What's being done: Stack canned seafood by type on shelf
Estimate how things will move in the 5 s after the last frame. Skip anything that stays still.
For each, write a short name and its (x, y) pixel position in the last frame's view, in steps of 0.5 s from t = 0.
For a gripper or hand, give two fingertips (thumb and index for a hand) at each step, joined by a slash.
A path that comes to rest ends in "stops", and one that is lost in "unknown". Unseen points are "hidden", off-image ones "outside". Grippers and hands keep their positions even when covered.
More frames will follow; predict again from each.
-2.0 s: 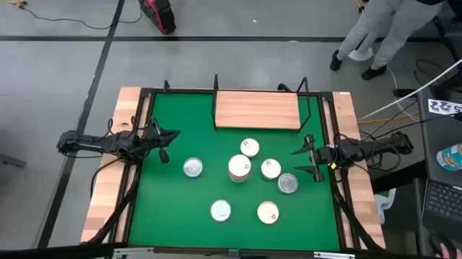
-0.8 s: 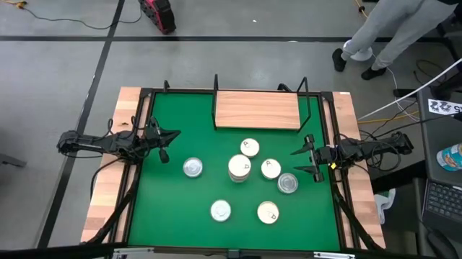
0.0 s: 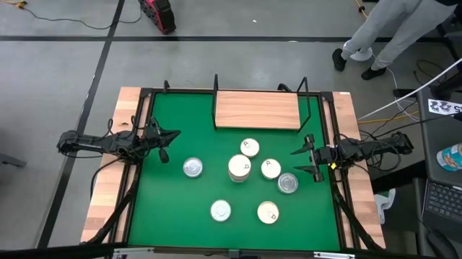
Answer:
robot's left gripper: (181, 132)/(181, 133) (181, 132)/(181, 133) (179, 129)/(179, 130) (194, 138)/(194, 138) (228, 155)/(227, 156) (238, 171)/(236, 179) (239, 177)/(237, 183) (238, 172)/(236, 177) (236, 170)/(235, 175) (235, 171)/(235, 172) (236, 171)/(236, 171)
robot's right gripper: (293, 167)/(290, 155) (293, 167)/(290, 155) (293, 166)/(290, 153) (293, 167)/(290, 155) (293, 162)/(291, 149) (293, 159)/(292, 146) (283, 160)/(283, 146) (270, 162)/(269, 149) (262, 165)/(261, 152) (258, 167)/(256, 155) (254, 168)/(252, 156)

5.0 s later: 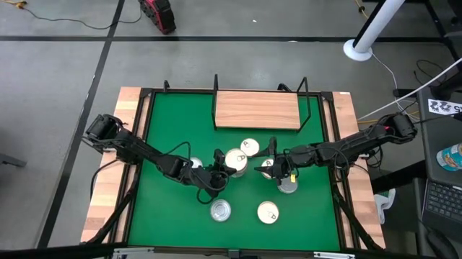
gold pull-tab can: (236, 160) (236, 160) (236, 159) (238, 156) (239, 153) (237, 140) (235, 126) (234, 119) (233, 118) stops
robot's left gripper: (236, 171)/(236, 171) (237, 171)/(237, 171) (239, 170)/(239, 171) (240, 168)/(240, 168) (241, 163)/(241, 163) (242, 150)/(242, 150) (240, 131)/(240, 131) (239, 121)/(239, 121) (238, 123)/(238, 124) (237, 122)/(237, 123) (238, 118)/(239, 124)
robot's right gripper: (254, 168)/(252, 156) (253, 167)/(252, 154) (253, 169)/(251, 157) (253, 167)/(251, 157) (252, 162)/(251, 152) (252, 157)/(252, 148) stops

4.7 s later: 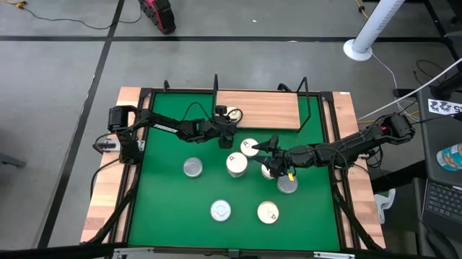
robot's left gripper: (237, 120)/(237, 124) (239, 119)/(239, 124) (241, 147)/(242, 153) (236, 173)/(235, 181) (237, 170)/(236, 177) (236, 168)/(234, 175) (236, 171)/(236, 173) (237, 171)/(237, 171) (240, 166)/(240, 166) stops
robot's right gripper: (252, 157)/(252, 147) (252, 157)/(252, 147) (253, 161)/(252, 150) (252, 162)/(251, 152) (253, 169)/(251, 158) (254, 171)/(251, 160) (254, 172)/(251, 162) (249, 171)/(246, 162) (248, 168)/(245, 159) stops

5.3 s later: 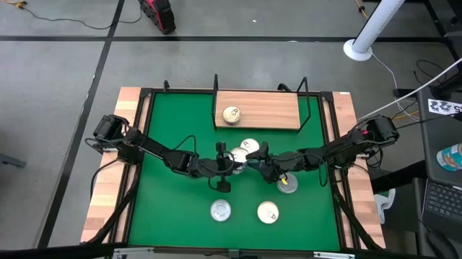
blue-labelled pull-tab can: (239, 158) (240, 159) (241, 158) (242, 155) (243, 151) (247, 134) (251, 116) (254, 106) (253, 100) stops
human hand: outside outside outside outside outside outside outside (292, 258)/(295, 254) (289, 257)/(291, 249) (285, 256)/(286, 243) (283, 254)/(283, 240)
robot's left gripper: (243, 164)/(243, 165) (243, 165)/(243, 166) (245, 167)/(245, 167) (245, 167)/(245, 168) (243, 156)/(244, 163) (239, 148)/(241, 155) stops
robot's right gripper: (248, 165)/(245, 157) (248, 165)/(245, 157) (248, 164)/(245, 157) (248, 164)/(246, 158) (248, 156)/(248, 149) (250, 136)/(251, 129) (255, 119)/(257, 112) (258, 110)/(259, 103) (257, 101)/(258, 93) (254, 103)/(255, 96) (252, 104)/(252, 96)

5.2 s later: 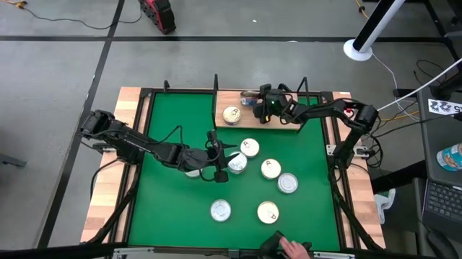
human hand: (282, 253)/(282, 238) (282, 252)/(281, 236) (282, 252)/(280, 235) (291, 254)/(291, 241) (300, 256)/(302, 246) (306, 258)/(308, 250) outside outside outside outside outside
robot's left gripper: (237, 147)/(239, 154) (237, 147)/(239, 154) (237, 147)/(239, 154) (237, 147)/(239, 154) (237, 148)/(239, 155) (239, 153)/(240, 160) (241, 169)/(241, 176) (239, 169)/(239, 176) (236, 169)/(236, 175) (236, 167)/(235, 173) (236, 168)/(236, 169)
robot's right gripper: (254, 103)/(254, 95) (253, 106)/(253, 94) (256, 107)/(255, 96) (257, 101)/(256, 90) (271, 102)/(270, 91) (273, 107)/(274, 94) (265, 139)/(262, 126) (266, 160)/(260, 147) (260, 173)/(253, 161) (251, 172)/(244, 160) (250, 172)/(243, 160)

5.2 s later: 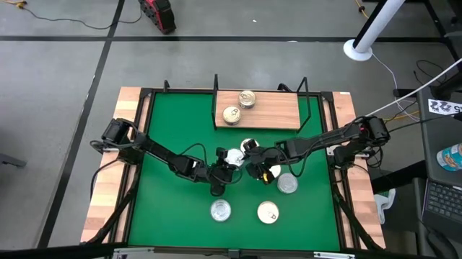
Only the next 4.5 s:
silver can: (234, 159) (234, 158) (235, 159) (236, 159) (236, 159) (236, 159) (236, 159) (237, 159) (242, 156) (251, 147)
robot's left gripper: (236, 168)/(236, 168) (237, 167)/(237, 167) (238, 166)/(238, 166) (240, 166)/(240, 166) (240, 166)/(240, 166) (240, 166)/(240, 166) (241, 166)/(241, 166) (241, 165)/(241, 165) (244, 162)/(245, 167) (240, 154)/(241, 161)
robot's right gripper: (248, 172)/(242, 160) (247, 167)/(242, 155) (247, 168)/(242, 157) (247, 168)/(242, 157) (247, 167)/(243, 156) (246, 166)/(242, 155) (243, 163)/(240, 153) (243, 161)/(241, 155) (246, 156)/(244, 151) (258, 148)/(257, 142)

